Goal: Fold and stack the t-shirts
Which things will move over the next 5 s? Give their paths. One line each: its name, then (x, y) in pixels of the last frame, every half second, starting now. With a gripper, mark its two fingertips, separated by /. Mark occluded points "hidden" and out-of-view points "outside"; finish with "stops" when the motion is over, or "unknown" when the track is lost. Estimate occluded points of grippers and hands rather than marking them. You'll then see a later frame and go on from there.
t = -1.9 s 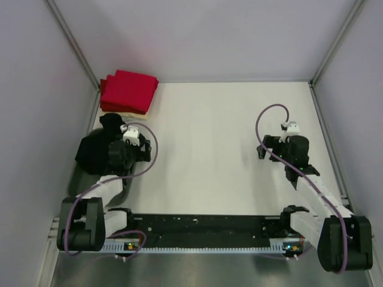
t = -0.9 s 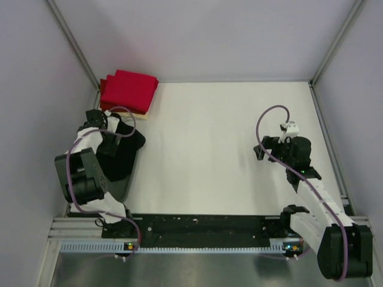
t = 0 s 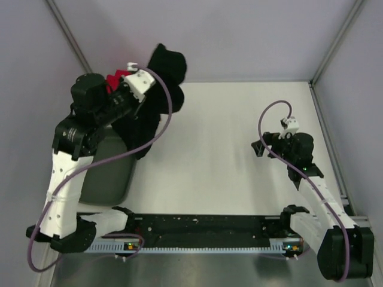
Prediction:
black t-shirt: (148, 102) (206, 159) (208, 161) (209, 160) (210, 156) (225, 141) (224, 144) (226, 143) (241, 138) (243, 142) (243, 143)
robot's left gripper: (149, 92)/(149, 92) (208, 119)/(215, 137) (166, 125)/(172, 136) (163, 130)/(168, 143) (166, 125)/(166, 125) (171, 116)/(174, 127) (176, 133)/(177, 144) (170, 132)/(170, 132) (149, 90)/(149, 90) (180, 124)/(186, 129) (185, 132)/(189, 132)
robot's right gripper: (253, 143)/(271, 142) (264, 133)/(284, 135) (246, 147)/(260, 149) (242, 153)/(255, 156) (251, 132)/(252, 132) (262, 94)/(263, 94) (259, 103)/(260, 103) (266, 104)/(267, 104) (285, 91)/(286, 91) (279, 101)/(280, 101) (279, 104)/(280, 104)

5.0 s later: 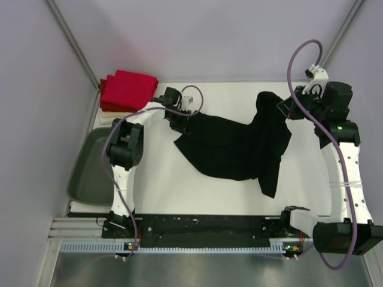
black t-shirt: (243, 143) (243, 143) (244, 143) (244, 145) (228, 123) (219, 130) (223, 144) (222, 141) (222, 141) (222, 141) (247, 131)
robot's left gripper: (186, 133)/(189, 134) (181, 136)/(187, 137) (187, 141)/(187, 141) (188, 122)/(188, 122) (161, 83)/(161, 83) (105, 58)/(105, 58) (143, 65)/(143, 65) (155, 94)/(164, 100) (159, 158)/(160, 176) (153, 164)/(153, 164) (150, 117)/(150, 117)
robot's right gripper: (279, 104)/(280, 104) (279, 104)/(280, 104) (279, 104)/(280, 104) (281, 102)/(282, 102) (291, 74)/(292, 74) (314, 95)/(316, 94) (281, 73)/(282, 73) (271, 110)/(290, 113) (266, 173)/(285, 180) (273, 171)/(273, 171) (302, 113)/(303, 113)

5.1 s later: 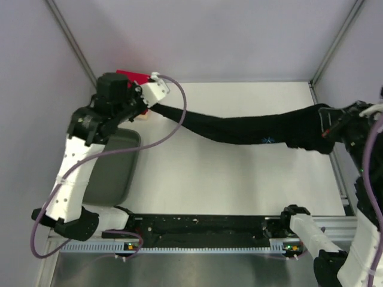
black t-shirt: (254, 127) (242, 138) (237, 107) (251, 63) (234, 118) (224, 146) (223, 146) (223, 146) (223, 146) (224, 140) (226, 131)
robot's left gripper: (139, 101)/(139, 101) (115, 80)/(115, 80) (145, 43)/(145, 43) (141, 36)/(141, 36) (152, 140)/(152, 140) (144, 176)/(144, 176) (144, 185)/(144, 200) (148, 177)/(149, 191) (142, 187)/(142, 187) (147, 163)/(147, 163) (147, 143)/(147, 143)
robot's right gripper: (322, 107)/(323, 107) (345, 100)/(346, 101) (317, 34)/(318, 34) (336, 39)/(337, 40) (280, 155)/(280, 156) (272, 179)/(273, 180) (272, 181)/(273, 182) (272, 180)/(273, 181) (272, 181)/(273, 181) (273, 166)/(274, 167) (272, 140)/(273, 141)

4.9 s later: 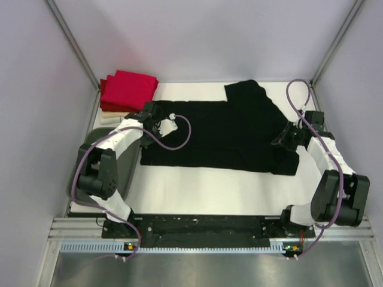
black t-shirt: (226, 132) (226, 129) (226, 129) (226, 129) (226, 129) (228, 144) stops
robot's left gripper: (146, 144)/(146, 144) (149, 140)/(149, 140) (145, 129)/(149, 134) (152, 139)/(155, 151) (152, 154)/(152, 154) (147, 172)/(147, 180) (203, 141)/(204, 151) (234, 155)/(234, 166) (235, 157)/(235, 157) (229, 147)/(231, 157) (244, 152)/(244, 163)
robot's right gripper: (272, 143)/(273, 144) (271, 135)/(271, 135) (271, 126)/(277, 129) (292, 146)/(304, 153) (295, 166)/(296, 167) (306, 172)/(315, 182) (281, 146)/(286, 148) (269, 155)/(274, 156) (271, 152)/(271, 152) (272, 146)/(278, 148) (275, 158)/(279, 160)

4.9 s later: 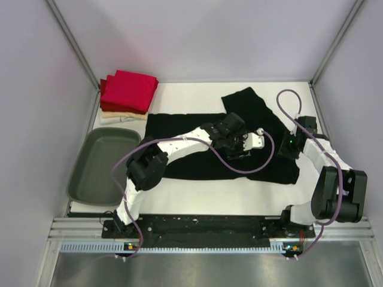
black t-shirt: (226, 143) (226, 143) (226, 143) (226, 143) (226, 143) (226, 143) (226, 143) (232, 156) (234, 163) stops
robot's left gripper: (242, 148)/(242, 158) (250, 161)/(249, 173) (246, 165)/(246, 175) (247, 165)/(246, 175) (250, 160)/(247, 174) (168, 152)/(171, 165) (146, 163)/(148, 171) (156, 188)/(156, 188) (156, 199)/(156, 199) (159, 165)/(161, 180) (148, 123)/(157, 131)
robot's right gripper: (277, 155)/(280, 156) (272, 161)/(278, 163) (280, 161)/(281, 161) (287, 164)/(288, 165) (289, 158)/(303, 166) (290, 171)/(300, 185) (295, 177)/(296, 179) (309, 187)/(309, 188) (313, 193)/(314, 198) (323, 159)/(327, 182) (278, 98)/(295, 103)

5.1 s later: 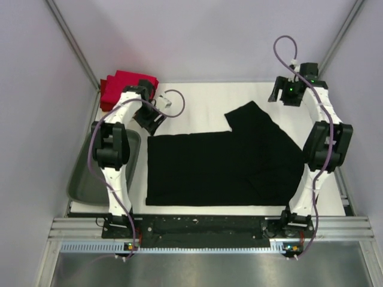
black t-shirt: (234, 164) (234, 164) (233, 167) (232, 170) (232, 177) (232, 178) (232, 178) (232, 178) (232, 174) (229, 164) (229, 164)
robot's left gripper: (145, 127)/(153, 135) (147, 134)/(155, 141) (155, 141)/(155, 141) (154, 135)/(154, 135) (149, 159)/(149, 159) (150, 164)/(150, 164) (146, 158)/(148, 169) (158, 155)/(160, 160) (151, 157)/(155, 163) (149, 165)/(154, 172) (151, 158)/(156, 165)
robot's right gripper: (269, 101)/(284, 104) (249, 110)/(264, 109) (255, 112)/(256, 112) (268, 125)/(268, 125) (288, 155)/(289, 155) (290, 166)/(291, 166) (292, 167)/(301, 164) (289, 141)/(301, 141) (285, 140)/(286, 141) (266, 113)/(273, 115) (309, 132)/(320, 140)

